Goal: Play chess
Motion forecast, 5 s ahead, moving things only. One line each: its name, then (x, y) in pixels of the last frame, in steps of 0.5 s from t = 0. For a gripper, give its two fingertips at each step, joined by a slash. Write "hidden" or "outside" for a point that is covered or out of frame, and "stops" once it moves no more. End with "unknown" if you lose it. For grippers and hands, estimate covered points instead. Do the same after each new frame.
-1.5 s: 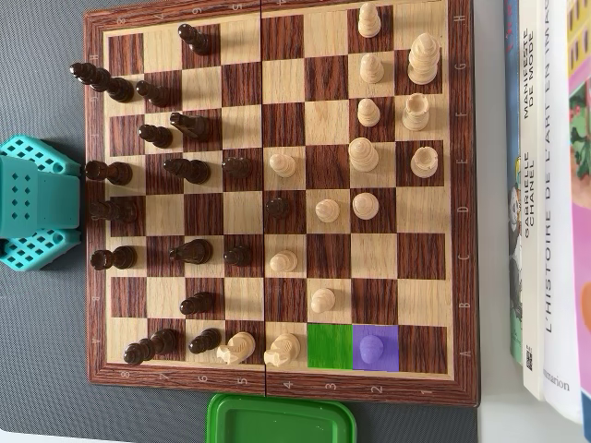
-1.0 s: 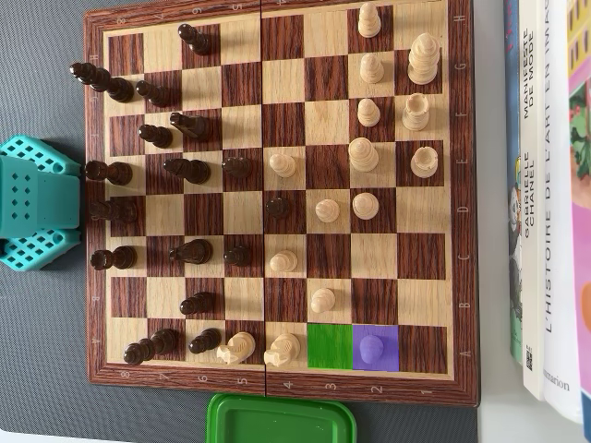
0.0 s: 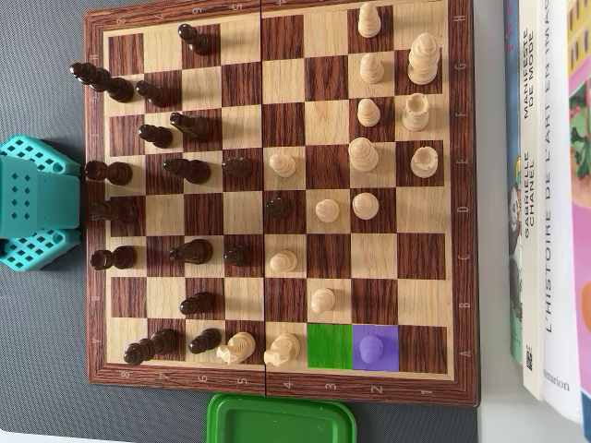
gripper: outside outside outside outside outside outside (140, 181)/(136, 220) (215, 273)/(210, 306) (297, 301)/(293, 332) (359, 340)/(356, 368) (384, 349)/(381, 376)

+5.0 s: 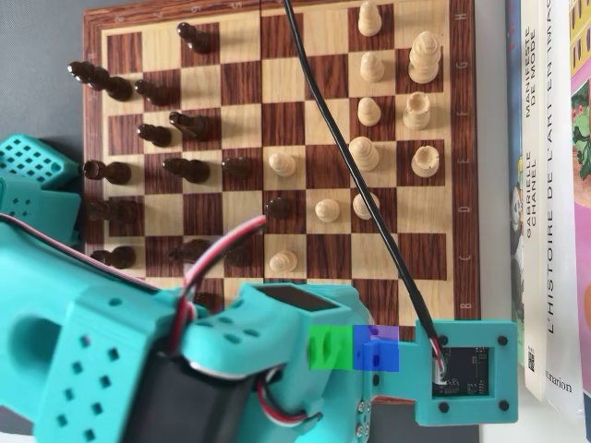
gripper: (384, 349)/(381, 376) (393, 350)/(391, 377) (388, 363)/(385, 390) (384, 356)/(381, 381) (390, 359)/(387, 384) (391, 359)/(388, 385) (382, 355)/(381, 368) (386, 357)/(385, 366) (391, 360)/(390, 368) (391, 360)/(390, 364) (396, 374)/(395, 378)

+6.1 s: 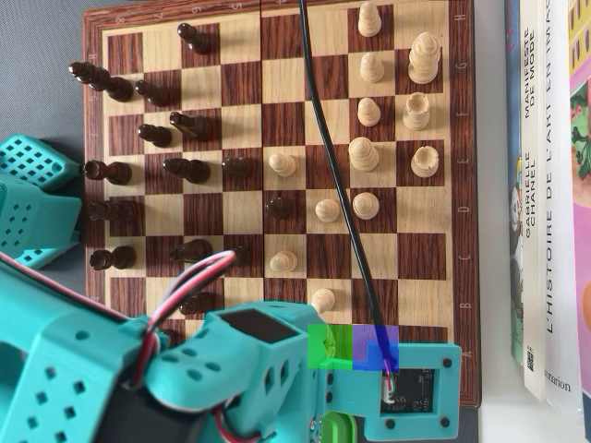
gripper: (340, 360)/(339, 364) (338, 353)/(337, 356) (339, 361)/(339, 365) (339, 361)/(339, 365) (340, 361)/(338, 374) (341, 364)/(339, 377) (334, 365)/(332, 379) (311, 377)/(309, 393) (261, 343)/(257, 362) (253, 214)/(250, 237) (107, 116)/(102, 145)

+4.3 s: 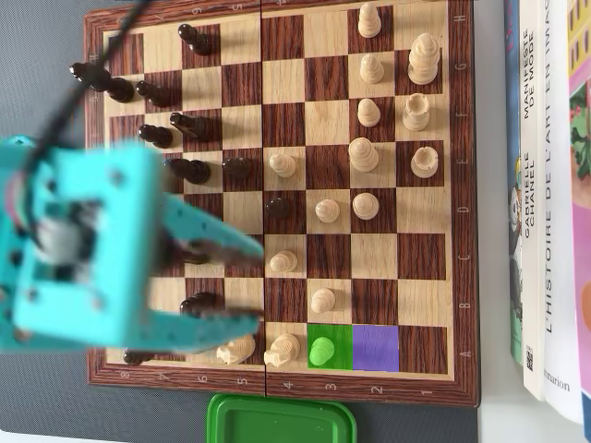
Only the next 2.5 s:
gripper: (264, 262)/(260, 283) (203, 146)/(200, 172) outside outside outside outside

